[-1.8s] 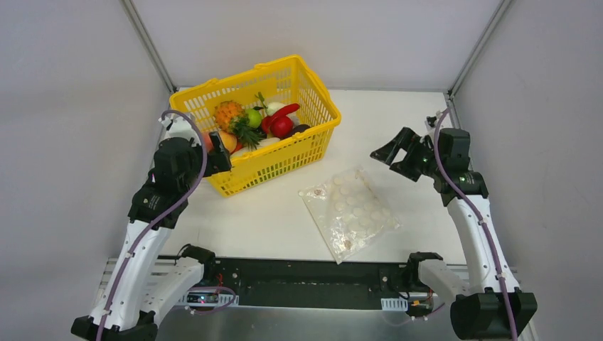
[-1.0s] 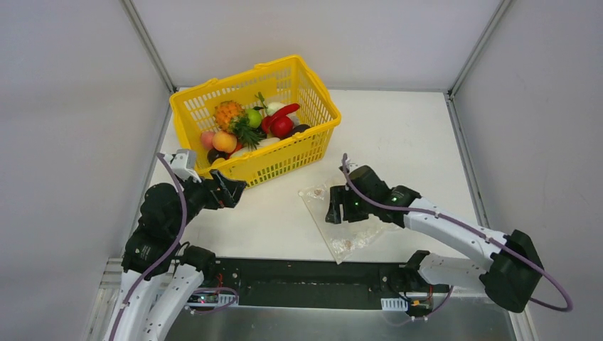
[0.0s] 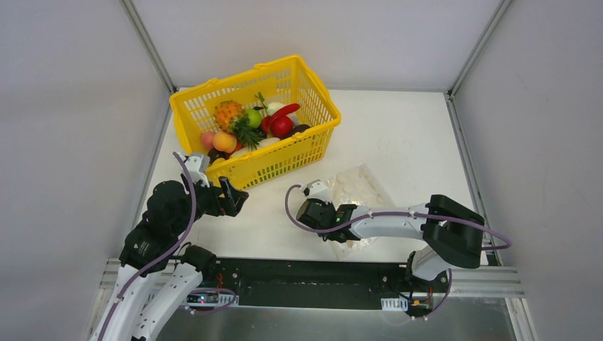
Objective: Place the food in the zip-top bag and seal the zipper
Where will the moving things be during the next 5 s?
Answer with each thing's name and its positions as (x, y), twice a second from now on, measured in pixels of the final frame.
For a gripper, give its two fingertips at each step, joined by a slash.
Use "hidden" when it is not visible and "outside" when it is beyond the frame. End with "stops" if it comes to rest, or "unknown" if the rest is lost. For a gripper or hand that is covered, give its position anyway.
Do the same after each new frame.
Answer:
clear zip-top bag: (351, 209) (358, 204) (365, 200) (368, 200) (369, 201) (363, 200) (362, 200) (367, 201) (373, 201) stops
robot's left gripper: (224, 189)/(247, 192) (253, 191)/(274, 201) (310, 196)/(331, 206) (324, 191)/(341, 197) (329, 196)/(341, 199) (331, 196)/(332, 196) (321, 190)/(321, 190) (325, 187)/(335, 189) (320, 182)/(342, 188) (304, 162)/(330, 172) (253, 111)/(283, 115)
robot's right gripper: (323, 222)/(323, 222) (329, 203)/(329, 203) (340, 196)/(340, 196) (345, 198)/(345, 198) (347, 196)/(347, 196) (351, 193)/(351, 193) (374, 193)/(374, 193) (374, 191)/(374, 191) (368, 188)/(368, 188) stops

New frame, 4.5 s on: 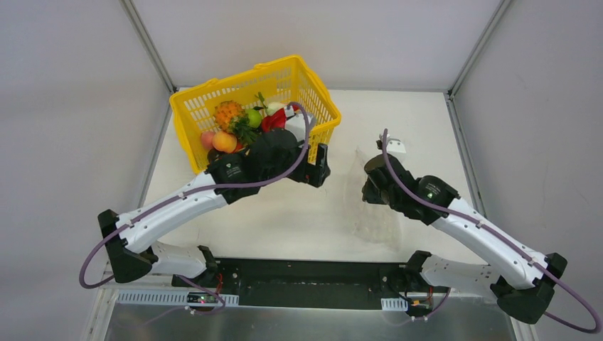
yellow plastic basket: (255, 124) (259, 130) (263, 136) (267, 145) stops
green toy vegetable: hidden hidden hidden hidden hidden hidden hidden hidden hidden (274, 158) (298, 162)
robot's left gripper: (302, 160)/(328, 170) (252, 110)/(282, 114) (240, 140)/(267, 146) (257, 160)/(281, 168) (262, 167)/(281, 176) (264, 178)/(281, 186) (272, 181)/(288, 190) (274, 186)/(288, 193) (278, 188)/(286, 191) (272, 165)/(281, 168) (269, 147)/(279, 150)

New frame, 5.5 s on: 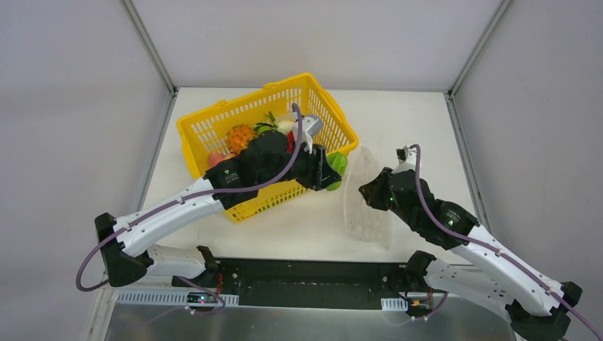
green toy vegetable: (335, 171) (346, 174) (356, 178) (375, 218) (380, 225) stops
robot's left gripper: (330, 170)/(339, 175) (351, 176)/(359, 178) (353, 179)/(362, 181) (351, 182)/(365, 186) (324, 172)/(345, 182) (251, 146)/(280, 154) (219, 169)/(249, 174) (222, 175)/(247, 183) (221, 186)/(243, 194) (221, 188)/(240, 194) (222, 193)/(235, 197)

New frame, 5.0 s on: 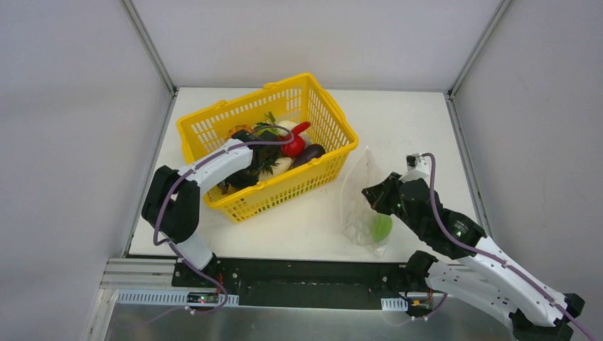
clear zip-top bag: (366, 203) (366, 203) (366, 203) (366, 203) (364, 203) (364, 203) (362, 201) (359, 200) (355, 199) stops
green toy vegetable: (381, 227) (381, 227) (381, 227) (381, 227) (379, 228) (378, 228) (372, 226) (367, 224) (364, 223) stops
oblong yellow toy fruit: (229, 191) (227, 189) (235, 181) (257, 161) (294, 164) (335, 174) (347, 178) (351, 182) (349, 189) (346, 196) (355, 209)
robot's left gripper: (222, 193)/(235, 197) (220, 184)/(234, 186) (229, 172)/(243, 172) (249, 158)/(261, 157) (277, 154)/(287, 154) (329, 170)/(338, 171) (342, 168)/(349, 167) (346, 172)/(356, 174) (341, 182)/(352, 185) (339, 180)/(355, 184) (330, 176)/(350, 183)

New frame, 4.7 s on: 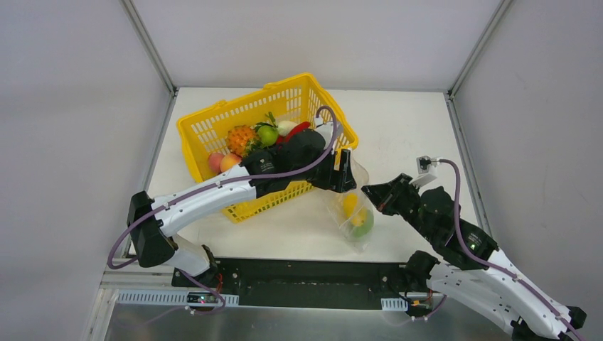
robot's left gripper: (336, 180)/(355, 185) (308, 164)/(332, 174) (257, 153)/(287, 158) (234, 168)/(262, 176) (241, 184)/(264, 193) (241, 194)/(261, 203) (242, 197)/(261, 206) (245, 198)/(261, 205) (244, 198)/(261, 204) (245, 196)/(259, 201) (240, 181)/(258, 186)

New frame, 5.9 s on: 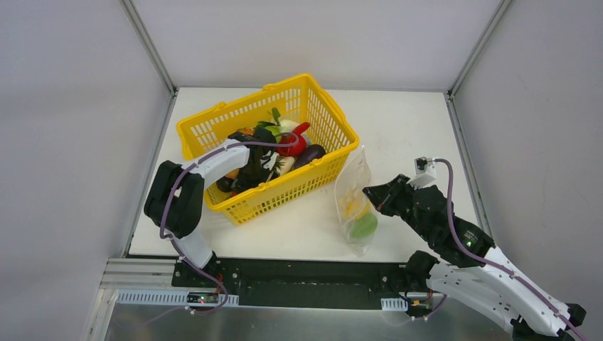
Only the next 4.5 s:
robot's left gripper: (247, 200)/(264, 206) (247, 201)/(262, 207) (249, 193)/(255, 195) (244, 200)/(260, 206) (245, 205)/(261, 212) (247, 206)/(262, 212) (248, 206)/(263, 210) (245, 184)/(261, 186) (247, 170)/(263, 169) (244, 167)/(261, 166)

